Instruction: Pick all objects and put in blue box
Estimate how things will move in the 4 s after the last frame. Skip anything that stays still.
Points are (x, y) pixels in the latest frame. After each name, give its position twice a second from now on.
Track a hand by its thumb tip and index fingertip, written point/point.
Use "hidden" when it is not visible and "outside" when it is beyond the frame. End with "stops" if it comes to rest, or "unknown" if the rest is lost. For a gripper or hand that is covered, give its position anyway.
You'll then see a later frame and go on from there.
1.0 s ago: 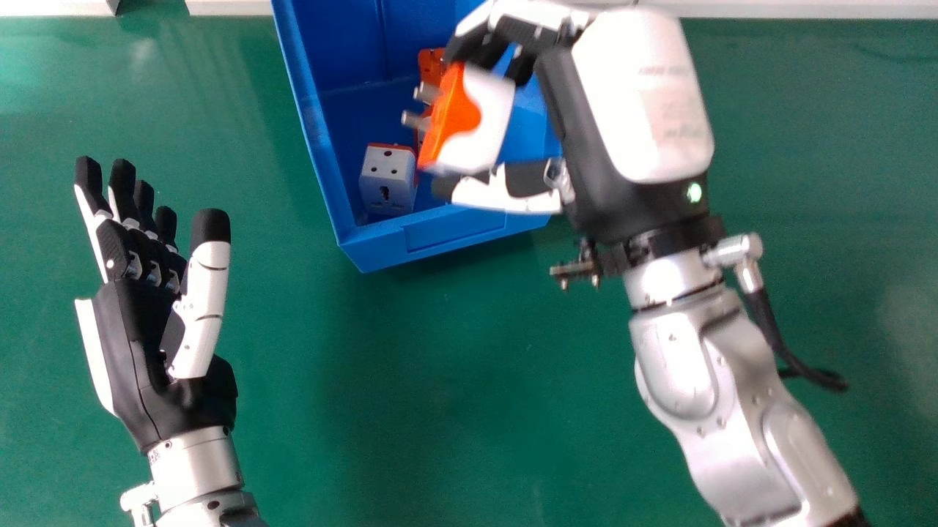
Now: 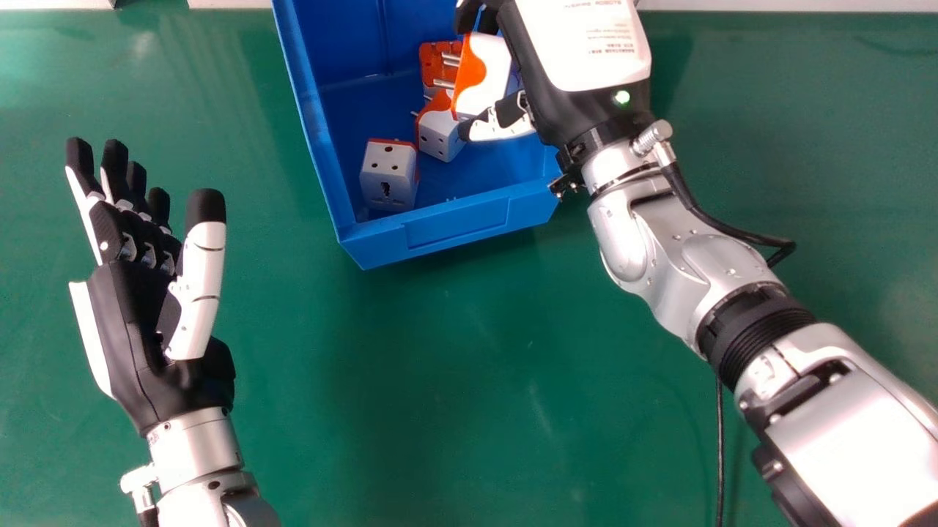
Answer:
white and orange plug adapter: (481, 78) (472, 91) (472, 97) (441, 113) stops
white and orange plug adapter: (438, 130) (438, 130) (438, 130) (438, 160) (443, 162) stops
left robot hand: (207, 193)/(78, 142) (210, 193)/(78, 141) (208, 195)/(78, 143) (210, 196)/(81, 145) (206, 201)/(79, 150) (214, 210)/(89, 156) (232, 215)/(107, 155) (261, 220)/(145, 152) (278, 222)/(167, 151)
right robot hand: (462, 130)/(463, 26) (457, 142)/(446, 42) (460, 146)/(441, 53) (443, 161)/(438, 3) (419, 192)/(465, 0) (455, 242)/(597, 23) (569, 252)/(699, 112) (591, 258)/(708, 117) (604, 262)/(714, 120)

